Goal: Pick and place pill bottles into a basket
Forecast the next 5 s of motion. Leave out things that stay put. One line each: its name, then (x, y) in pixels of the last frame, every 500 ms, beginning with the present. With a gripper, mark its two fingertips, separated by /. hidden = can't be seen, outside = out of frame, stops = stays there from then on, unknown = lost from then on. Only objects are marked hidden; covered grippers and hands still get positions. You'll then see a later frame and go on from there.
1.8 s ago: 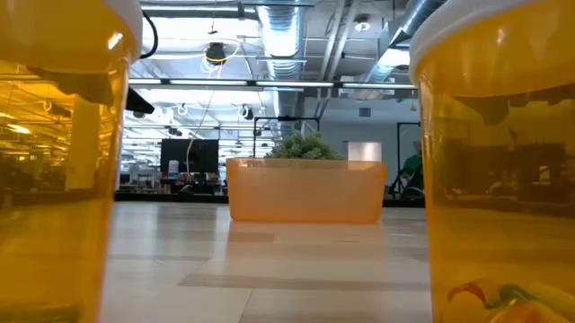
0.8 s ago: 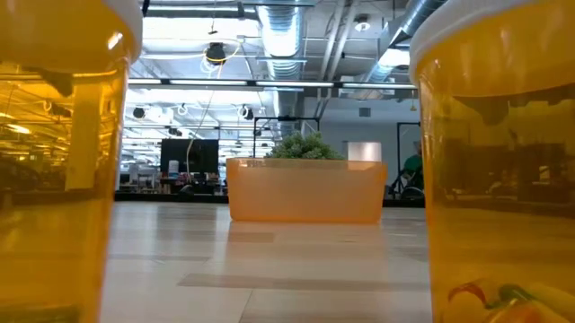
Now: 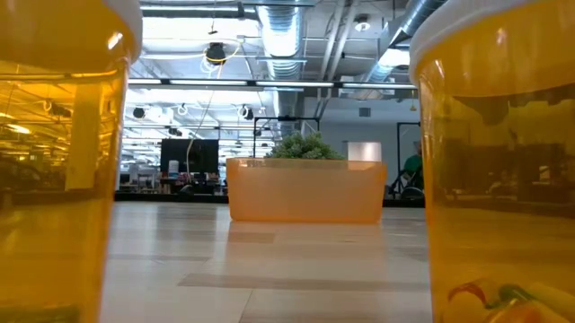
amber pill bottle: hidden hidden hidden hidden hidden hidden (79, 166) (173, 137) (224, 120) (247, 135) (247, 151)
robot's left gripper: outside outside outside outside outside outside (100, 151)/(93, 156) (180, 117)/(186, 123) (243, 103)/(250, 106) (251, 132)/(255, 131) (249, 152)/(251, 151)

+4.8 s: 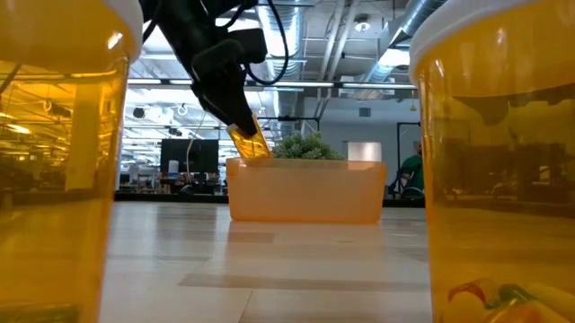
orange plastic basket: (306, 190) (285, 190) (281, 190) (281, 190) (279, 190) (277, 190) (270, 190) stops
amber pill bottle: (248, 141) (244, 167) (228, 164) (235, 169) (238, 175) (234, 183) (228, 191) hidden hidden hidden hidden
robot's left gripper: (251, 138)/(254, 135) (247, 160)/(249, 162) (232, 158)/(232, 156) (238, 157)/(238, 155) (239, 179)/(238, 180) (236, 181)/(235, 181) (234, 176)/(231, 181) (250, 108)/(246, 105) (177, 60)/(155, 45) outside outside

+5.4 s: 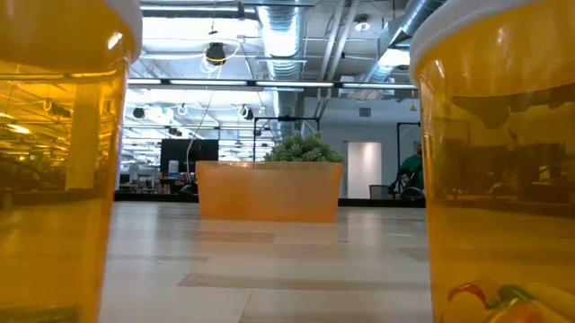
amber pill bottle: hidden hidden hidden hidden (263, 85) (288, 115) (312, 145) (319, 178) hidden hidden hidden
robot's left gripper: outside outside outside (180, 136)/(163, 152) (268, 78)/(269, 93) (317, 114)/(322, 122) (319, 147)/(325, 150) (323, 179)/(330, 183) (317, 173)/(324, 178) (317, 87)/(321, 82) outside

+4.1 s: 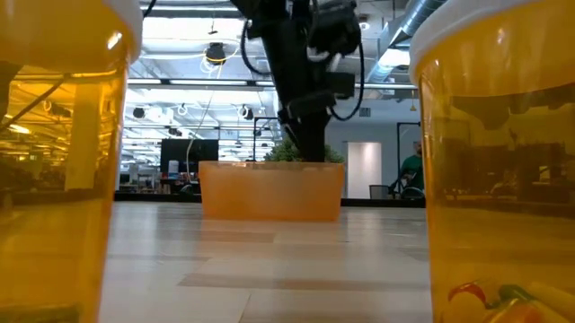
amber pill bottle: (52, 161) (52, 161) (52, 161) (52, 161) (52, 161) (52, 161) (52, 161) (61, 161) (126, 160) (311, 126) (322, 43)
robot's left gripper: (314, 165)/(320, 169) (311, 57)/(312, 44) outside outside (3, 96)/outside (8, 114)/outside outside (155, 240)/outside (210, 206)/(43, 219) (343, 132)/(354, 136) (323, 44)/(334, 42)

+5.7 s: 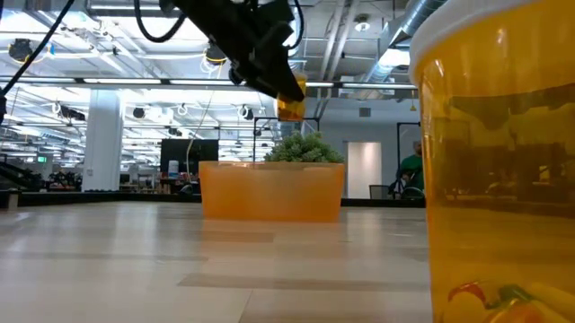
orange plastic basket: (271, 190) (271, 190) (278, 191) (284, 191) stops
amber pill bottle: (291, 95) (298, 144) (293, 138) (288, 133) (289, 137) (281, 159) (279, 162) hidden hidden hidden hidden
robot's left gripper: (294, 101)/(302, 100) (300, 141)/(308, 141) (293, 152)/(302, 154) (287, 133)/(296, 136) (292, 138)/(301, 139) (284, 161)/(293, 161) (283, 163)/(292, 163) (292, 154)/(305, 151) (293, 53)/(281, 24) (205, 20)/outside (217, 107)/outside

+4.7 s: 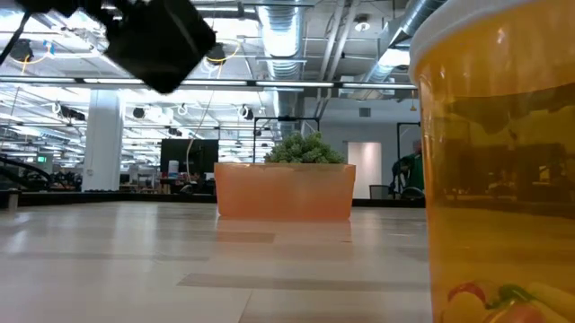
amber pill bottle: (507, 165) (507, 165) (507, 165) (508, 165) (509, 165) (514, 168) (505, 159) (450, 102) (377, 80) (314, 84) (280, 116)
robot's left gripper: (195, 49)/outside (264, 156)/(119, 114) (394, 170)/(352, 178) (440, 120)/(456, 65) (486, 159)/(548, 137) outside (555, 146)/outside (471, 71)/(495, 60) (395, 55)/(404, 48) (324, 77)/(328, 75) (286, 113)/(291, 114)

